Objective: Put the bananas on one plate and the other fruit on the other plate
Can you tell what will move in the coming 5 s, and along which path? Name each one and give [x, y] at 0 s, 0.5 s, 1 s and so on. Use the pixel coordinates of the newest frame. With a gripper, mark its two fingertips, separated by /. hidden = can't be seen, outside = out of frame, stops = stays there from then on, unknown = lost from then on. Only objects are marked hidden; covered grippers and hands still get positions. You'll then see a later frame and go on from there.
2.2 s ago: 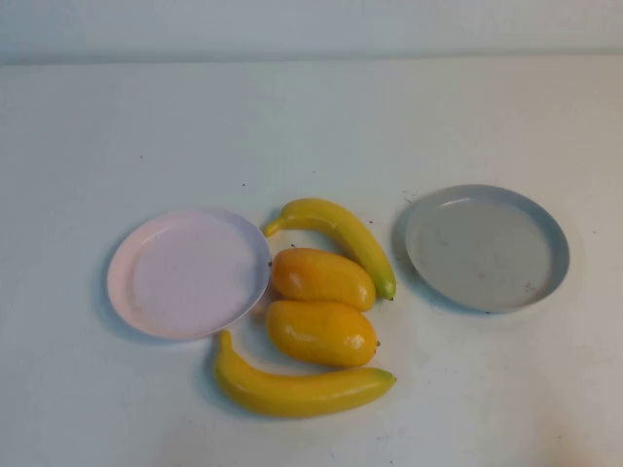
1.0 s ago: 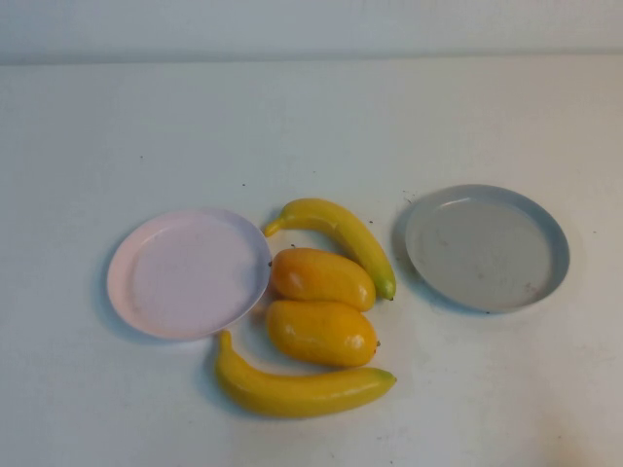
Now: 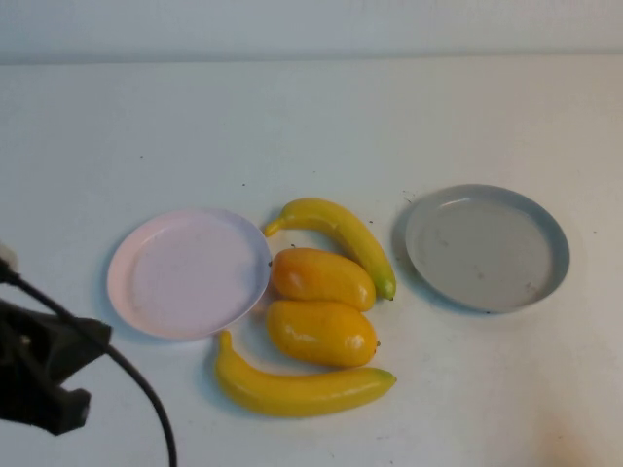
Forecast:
yellow mango: [322, 333] [322, 333] [322, 333] [322, 333] [322, 333] [315, 330] [240, 292] [165, 255] [164, 261] stops
robot's left gripper: [97, 338]/[97, 338] [231, 304]/[231, 304] [320, 300]/[322, 336] [323, 289]/[321, 347] [316, 302]/[311, 357] [308, 308]/[305, 355] [181, 245]/[216, 275] [144, 248]/[181, 272] [143, 233]/[187, 267] [284, 229]/[280, 289] [345, 240]/[335, 300]

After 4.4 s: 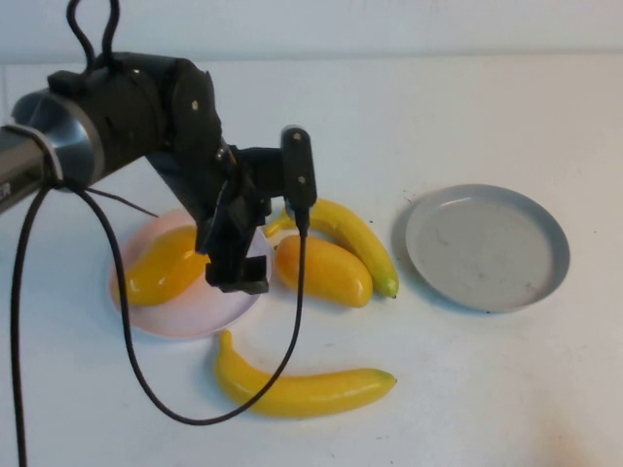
yellow mango: [164, 266] [164, 266] [162, 266] [152, 269] stops
orange-yellow mango: [322, 270] [321, 272] [317, 274] [299, 276] [312, 278] [313, 287] [313, 284] [310, 283] [308, 285] [254, 265] [210, 252]
pink plate: [190, 272] [190, 272] [187, 273] [174, 275] stops
robot's left gripper: [255, 229]/[256, 286] [345, 231]/[336, 293] [345, 260]/[334, 317] [337, 267]/[327, 310] [353, 264]/[348, 306] [353, 242]/[353, 301] [318, 248]/[335, 302] [304, 260]/[322, 311] [301, 269]/[319, 312] [257, 243]/[292, 280] [181, 239]/[225, 267]

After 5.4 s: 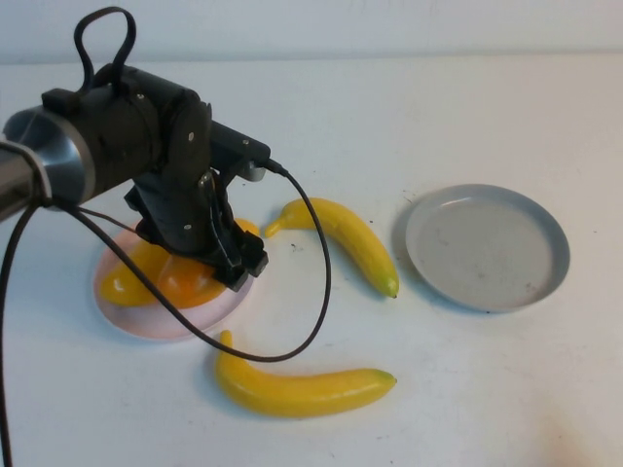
yellow mango: [151, 270] [145, 268] [142, 260] stops
orange-yellow mango: [207, 265] [199, 287] [198, 293] stops
robot's left gripper: [189, 255]/[233, 279] [187, 258]/[238, 284] [192, 258]/[223, 274] [189, 202]/[190, 202] [134, 285]/[135, 285] [131, 273]/[132, 273] [30, 306]/[30, 306] outside outside stops

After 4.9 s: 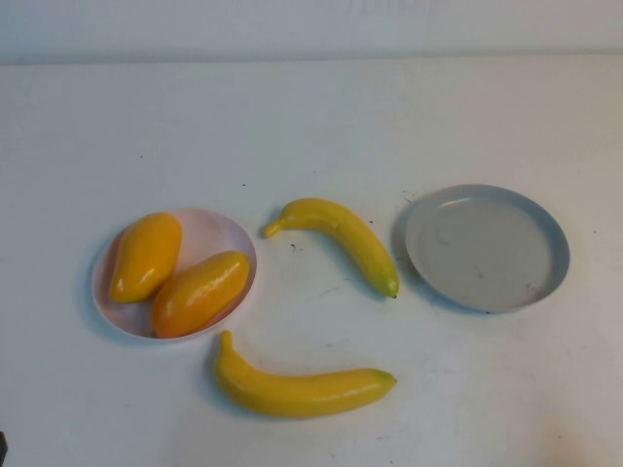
yellow banana: [298, 387] [298, 387] [298, 387] [298, 387] [298, 387] [298, 387] [298, 387] [297, 391] [311, 305] [468, 216] [499, 229]
robot's right gripper: outside outside outside [596, 277]/[596, 277] [412, 306]/[412, 306] [352, 402]/[352, 369] [336, 412]/[335, 369] [341, 424]/[341, 388] [330, 368]/[337, 338] [487, 238]/[513, 226] [488, 275]/[513, 269]

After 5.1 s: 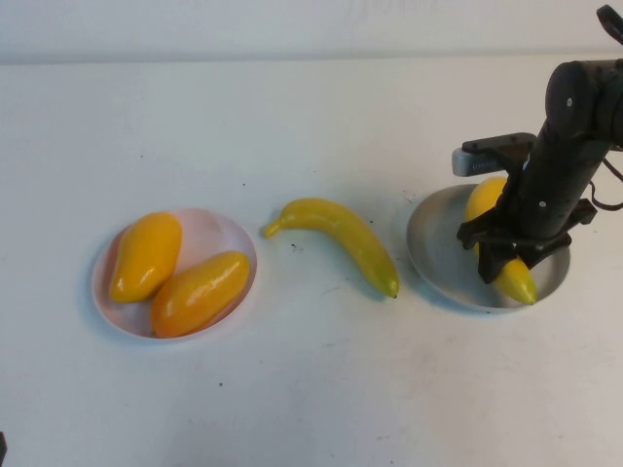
yellow banana: [344, 233] [344, 233] [344, 233] [344, 233] [382, 191] [420, 149] [450, 123] [449, 167] [448, 210] [449, 237] [451, 239]
robot's right gripper: [487, 278]/[514, 272] [458, 231]/[497, 223] [354, 221]/[379, 196] [351, 244]/[377, 218] [354, 258]/[376, 239] [355, 162]/[381, 152] [468, 163]/[499, 158] [454, 240]/[484, 238] [445, 242]/[483, 240] [449, 218]/[465, 217] [543, 275]/[546, 274]

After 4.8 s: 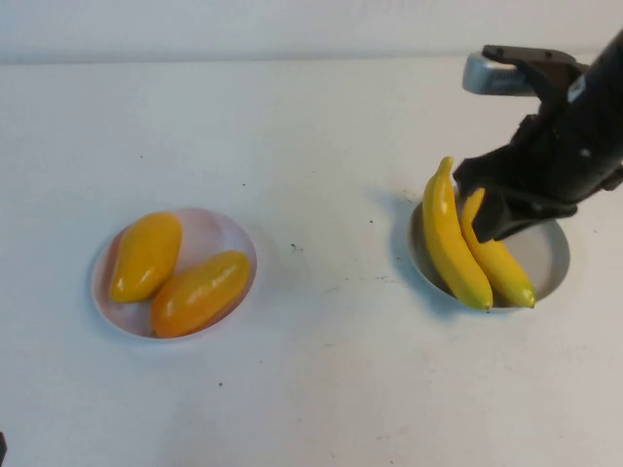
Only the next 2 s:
robot's right gripper: [481, 231]/[489, 231] outside outside outside outside

